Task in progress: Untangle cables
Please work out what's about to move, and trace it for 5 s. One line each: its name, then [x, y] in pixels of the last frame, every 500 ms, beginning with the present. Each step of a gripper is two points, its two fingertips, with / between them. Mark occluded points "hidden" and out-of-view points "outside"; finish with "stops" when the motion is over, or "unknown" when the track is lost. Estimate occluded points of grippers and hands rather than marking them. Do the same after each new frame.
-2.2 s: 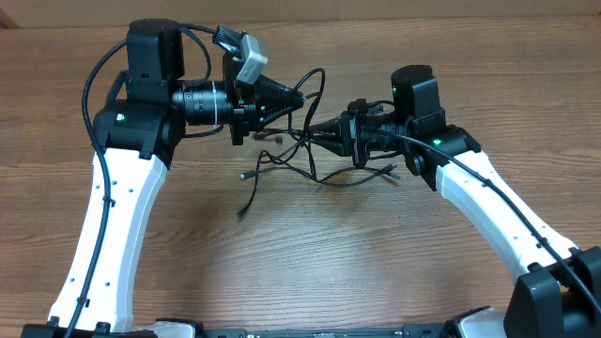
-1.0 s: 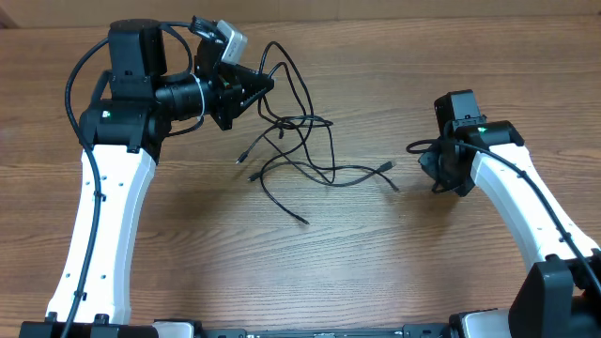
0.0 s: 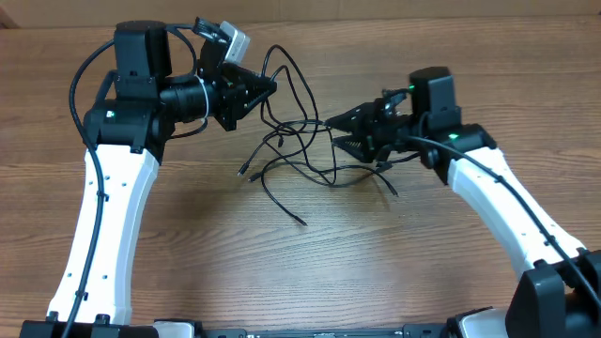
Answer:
short black cable: [291, 120] [291, 120] [291, 120] [290, 120] [291, 122] [291, 122] [291, 122] [291, 122] [295, 124] [306, 128] [317, 131]
black cable with black USB plug: [315, 177] [315, 177] [315, 177] [315, 177] [314, 177] [314, 177] [314, 177] [313, 177] [311, 176] [307, 174] [302, 171]
robot's left gripper: [274, 85]/[274, 85] [274, 85]/[274, 86] [274, 85]/[274, 86] [274, 85]/[274, 86] [273, 85]/[274, 86] [272, 85]/[272, 85] [271, 86]/[272, 86] [271, 86]/[272, 86] [271, 86]/[271, 86] [265, 85]/[265, 85] [260, 86]/[260, 86]
robot's right gripper: [327, 127]/[332, 140] [326, 126]/[328, 134] [330, 121]/[332, 127] [323, 128]/[324, 131] [334, 149]/[334, 149] [364, 165]/[372, 173] [339, 126]/[345, 139] [320, 135]/[324, 144] [328, 137]/[328, 137] [386, 172]/[386, 172] [423, 177]/[423, 177]

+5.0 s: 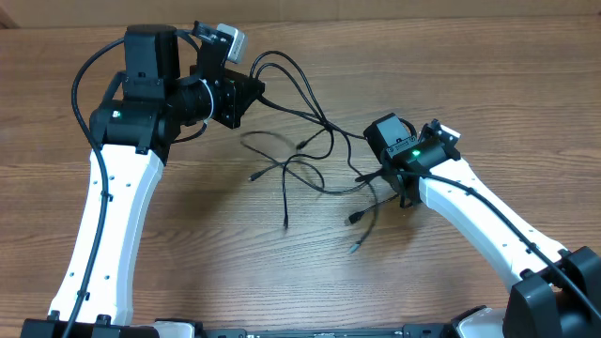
short black cable: [317, 131] [323, 132] [329, 133] [326, 143] [322, 150] [321, 152] stops
black cable with silver plugs: [312, 146] [312, 156] [312, 167] [315, 175] [316, 180] [317, 181] [321, 186] stops
black cable with black USB plug: [302, 171] [294, 181] [286, 191] stops
robot's left gripper: [260, 86]/[260, 86] [254, 71]/[254, 71] [271, 113]/[271, 113] [257, 174]/[285, 177] [230, 143]/[278, 148] [247, 137]/[289, 140] [267, 177]/[296, 180] [308, 213]/[324, 219] [309, 183]/[315, 185] [299, 192]/[307, 194] [288, 180]/[293, 181]
robot's right gripper: [423, 177]/[423, 177] [427, 156]/[469, 178] [421, 152]/[459, 178] [420, 161]/[459, 186] [438, 162]/[479, 185] stops

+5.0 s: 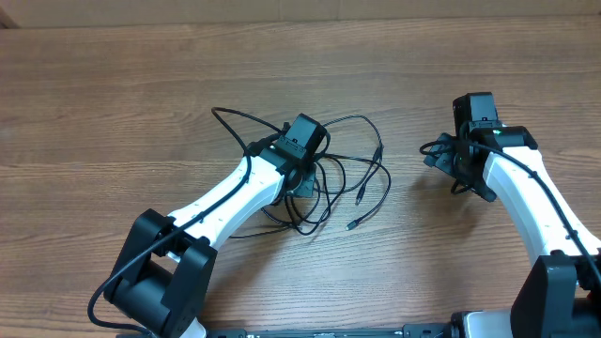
short black cable: [325, 155] [325, 155] [321, 155] [321, 155] [320, 156] [323, 155] [327, 131] [281, 80] [207, 89] [137, 109] [115, 117]
black cable with silver plugs: [322, 191] [322, 191] [324, 192] [324, 192] [324, 192] [325, 188] [327, 174] stops
robot's left gripper: [288, 180]/[293, 181] [306, 192]/[316, 194] [322, 203]/[337, 207] [318, 205]/[332, 208] [320, 205]/[332, 207] [325, 199]/[325, 199] [339, 87]/[339, 87] outside outside outside outside

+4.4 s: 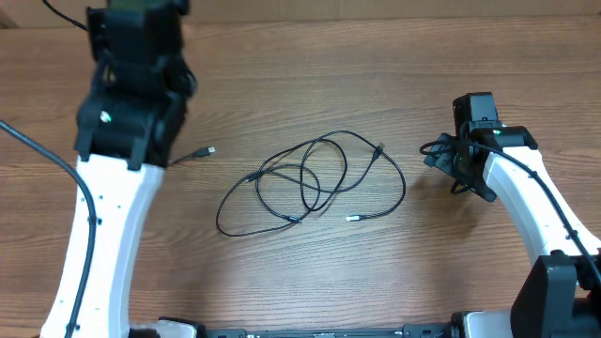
short black cable: [141, 108] [120, 115] [98, 122] [97, 124] [99, 126] [115, 141] [115, 141] [109, 135] [93, 132] [84, 128] [83, 128]
robot's left gripper: outside outside [55, 93]/[56, 93] [69, 132]/[104, 126] [90, 139]/[132, 128] [118, 106]/[139, 100] [143, 128]/[143, 128] [169, 141]/[172, 140] [135, 151]/[136, 151] [116, 159]/[116, 159] [154, 137]/[154, 137]

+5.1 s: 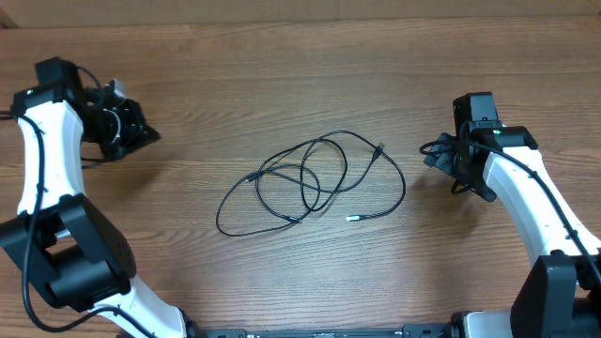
black cable with silver plugs: [328, 176] [333, 179] [339, 182] [341, 183] [341, 183] [341, 183] [341, 183] [341, 183] [341, 183] [341, 168] [340, 131]
robot's left gripper: [164, 137]/[164, 136] [237, 155]/[237, 155] [307, 189]/[308, 189] [324, 191]/[330, 193] [310, 166]/[321, 168] [314, 152]/[322, 154] [315, 151]/[323, 153] [315, 158]/[321, 159] stops

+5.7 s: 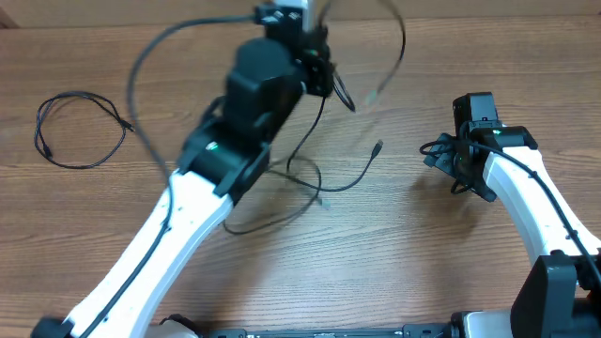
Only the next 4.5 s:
black cable with silver plugs: [340, 80] [302, 66] [300, 98] [297, 131] [297, 154] [298, 162] [300, 170] [300, 172] [304, 169] [307, 164]
black cable with black USB plug: [288, 190] [291, 171] [291, 175] [291, 180] [291, 182] [292, 183] stops
robot's left gripper: [319, 24]/[319, 24] outside outside [294, 87]/[295, 87] [286, 142]/[287, 142] [266, 155]/[282, 156] [231, 167]/[274, 176] [215, 182]/[258, 179] [244, 184]/[253, 181] [259, 163]/[259, 163]

